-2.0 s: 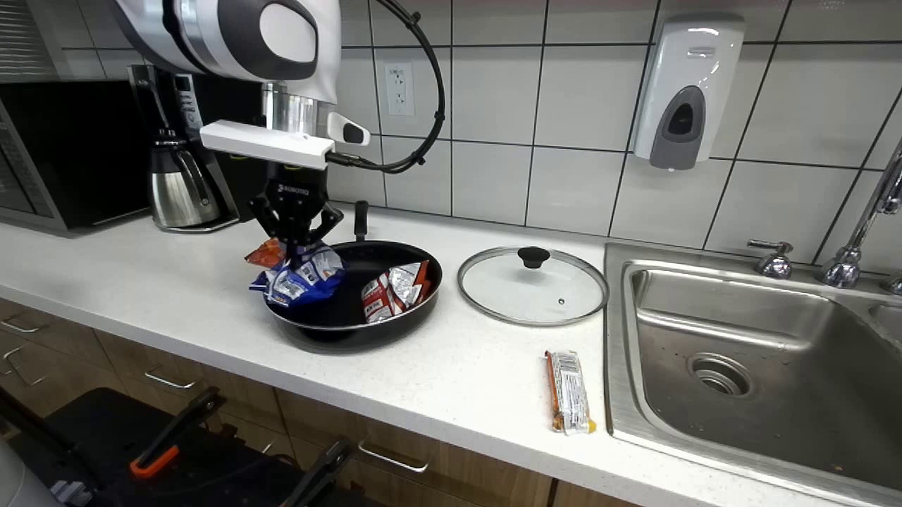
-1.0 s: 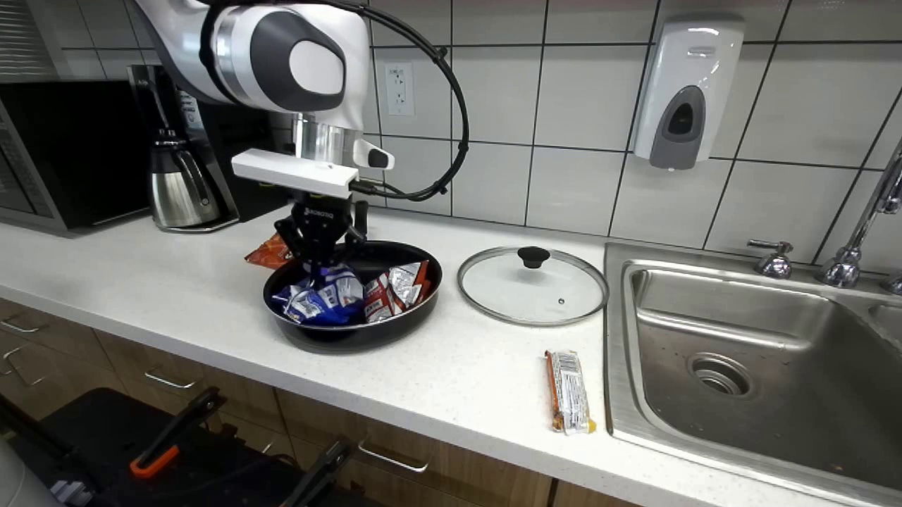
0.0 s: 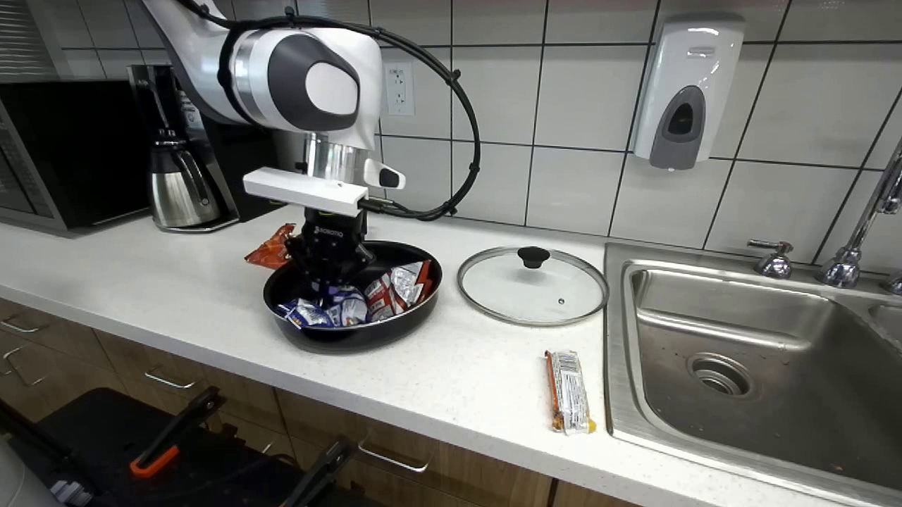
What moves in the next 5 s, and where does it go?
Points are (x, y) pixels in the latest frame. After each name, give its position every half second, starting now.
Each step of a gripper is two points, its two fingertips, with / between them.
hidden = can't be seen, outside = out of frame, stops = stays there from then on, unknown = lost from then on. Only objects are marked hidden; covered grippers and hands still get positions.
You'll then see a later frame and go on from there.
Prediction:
gripper: (325, 308)/(325, 308) (334, 313)/(318, 309) (349, 307)/(302, 297) (347, 289)/(292, 277) (335, 255)/(281, 246) (315, 225)/(265, 218) (306, 228)/(263, 219) (306, 233)/(271, 223) (300, 238)/(272, 226) (299, 238)/(274, 224) (299, 230)/(275, 215)

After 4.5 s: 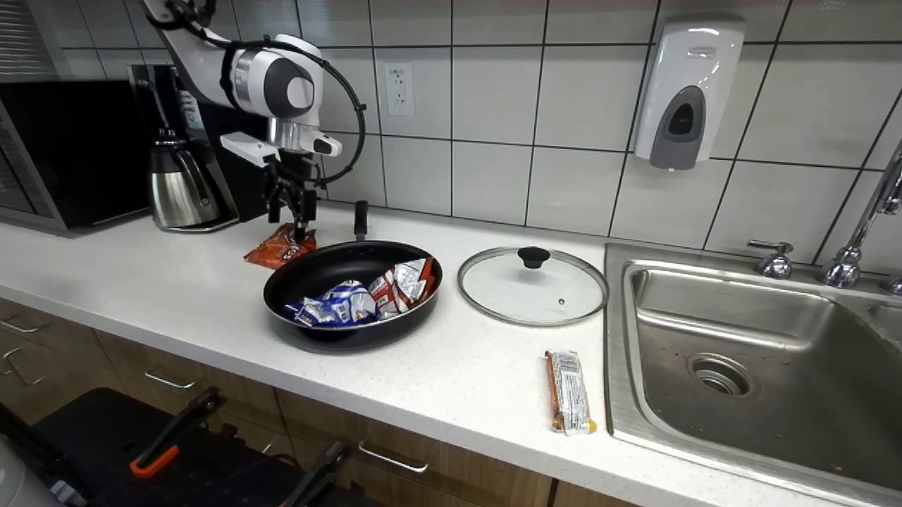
red Doritos bag: (282, 249) (282, 249) (282, 249) (282, 249) (282, 249) (282, 249) (285, 249) (287, 249) (287, 244) (285, 224) (286, 213)
gripper: (299, 238)/(274, 224) (299, 229)/(275, 215) (293, 231)/(271, 217) (286, 243)/(266, 227) (293, 249)/(274, 233) (295, 254)/(277, 238) (290, 255)/(282, 247) (286, 251)/(286, 250) (286, 246)/(285, 246) (281, 222)/(281, 222) (276, 206)/(276, 205)

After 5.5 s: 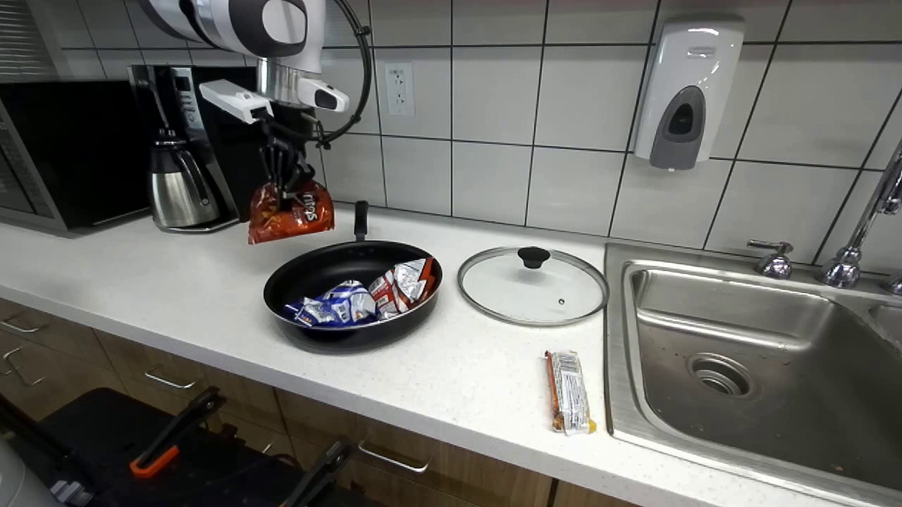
red Doritos bag: (290, 213) (309, 227) (320, 241) (329, 255) (338, 267) stops
gripper: (285, 210)/(285, 210) (304, 224)/(304, 224) (315, 237)/(315, 237) (323, 256)/(323, 255) (333, 269)/(333, 269) (338, 273)/(338, 273) (345, 277)/(335, 270) (359, 265)/(329, 248) (368, 242)/(333, 223) (395, 234)/(359, 216) (431, 240)/(390, 224)

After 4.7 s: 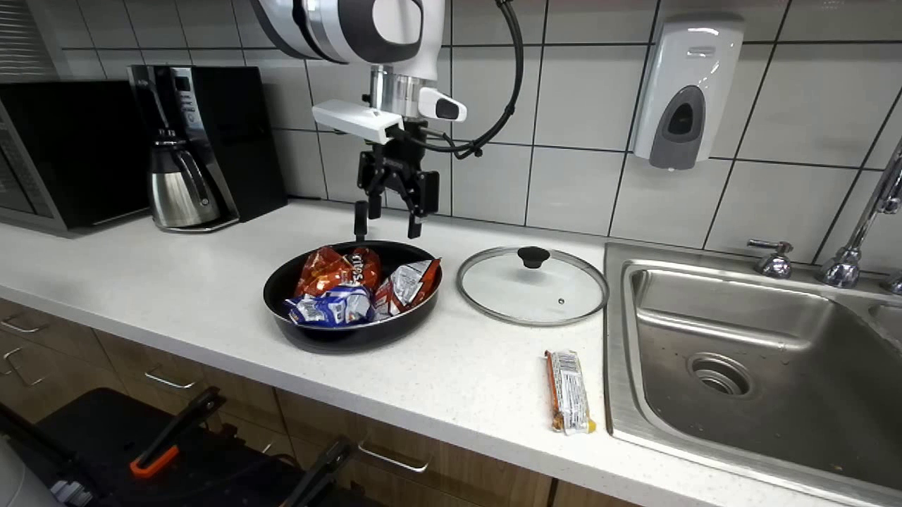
gripper: (414, 237)/(375, 220) (438, 241)/(397, 226) (438, 242)/(397, 226) (457, 248)/(416, 232) (503, 256)/(460, 242) (530, 263)/(488, 249) (545, 269)/(504, 257) (553, 270)/(512, 259) (553, 270)/(518, 261) (547, 270)/(520, 262) (553, 264)/(526, 257)

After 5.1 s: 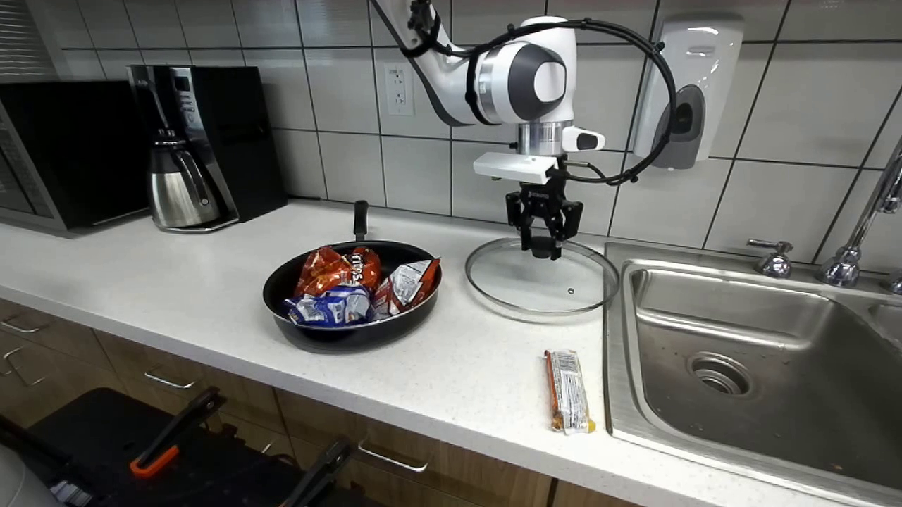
glass lid with black knob: (543, 273) (543, 254) (527, 239) (500, 229) (470, 223) (437, 226) (411, 235) (396, 245) (381, 255) (368, 262) (363, 265)
gripper: (555, 260)/(528, 253) (556, 239)/(528, 233) (538, 223)/(510, 219) (511, 211)/(486, 207) (481, 204)/(457, 201) (447, 205)/(424, 201) (420, 217)/(398, 212) (406, 231)/(384, 226) (394, 236)/(371, 232) (378, 241)/(355, 237) (374, 244)/(352, 240)

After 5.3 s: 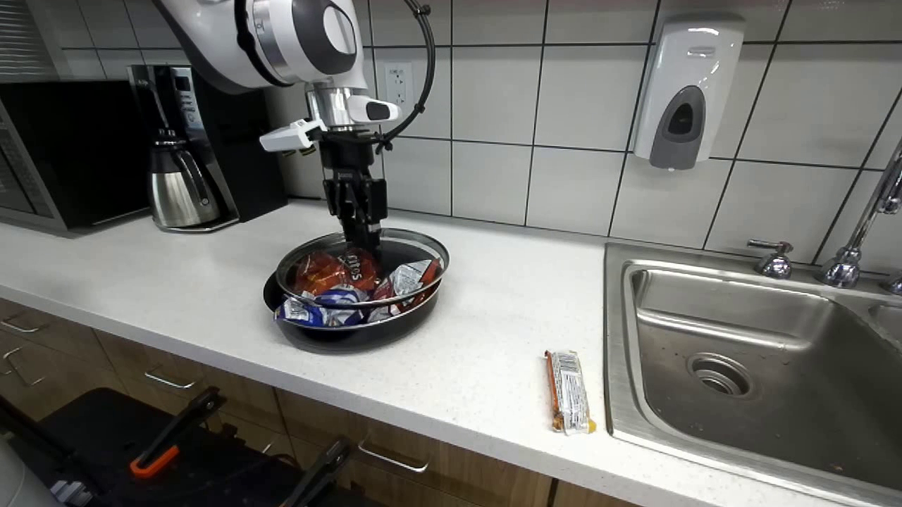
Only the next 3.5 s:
gripper: (374, 246)/(353, 242) (372, 249)/(351, 246) (369, 249)/(348, 247) (361, 242)/(339, 241) (361, 239)/(332, 238) (368, 229)/(335, 227) (395, 206)/(359, 205) (412, 198)/(373, 196)

